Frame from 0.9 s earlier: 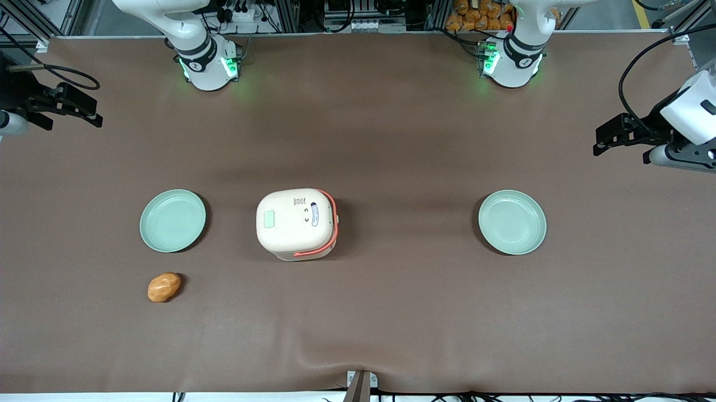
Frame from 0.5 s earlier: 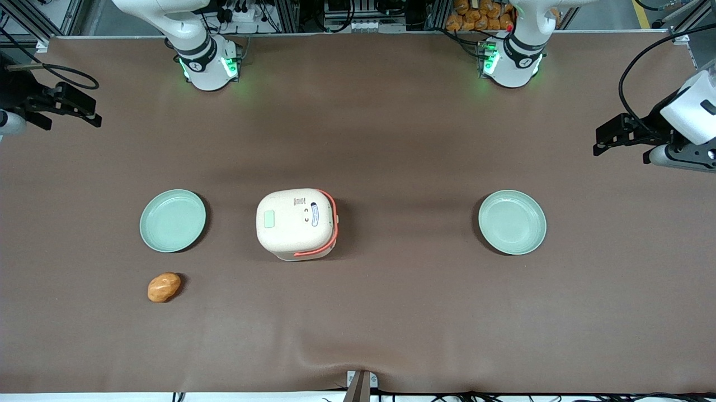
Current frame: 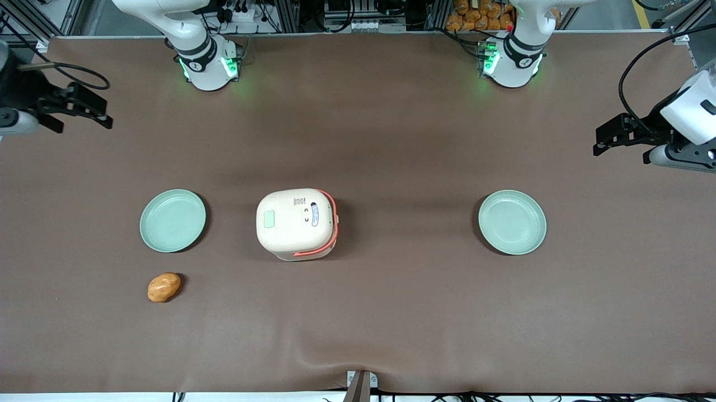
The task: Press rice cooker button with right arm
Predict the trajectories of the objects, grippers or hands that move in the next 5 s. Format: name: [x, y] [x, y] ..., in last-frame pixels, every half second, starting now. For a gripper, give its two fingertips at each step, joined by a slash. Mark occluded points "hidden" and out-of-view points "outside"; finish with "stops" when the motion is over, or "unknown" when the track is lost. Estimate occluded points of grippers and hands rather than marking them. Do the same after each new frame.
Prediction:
gripper: [67, 130]/[112, 126] [163, 145]/[184, 142] [242, 177]/[243, 177] [254, 199]/[254, 199] [261, 214]/[261, 214] [266, 220]/[267, 220] [267, 220]/[268, 220] [270, 220]/[270, 220] [269, 222]/[269, 222] [248, 203]/[256, 203] [147, 152]/[185, 152]

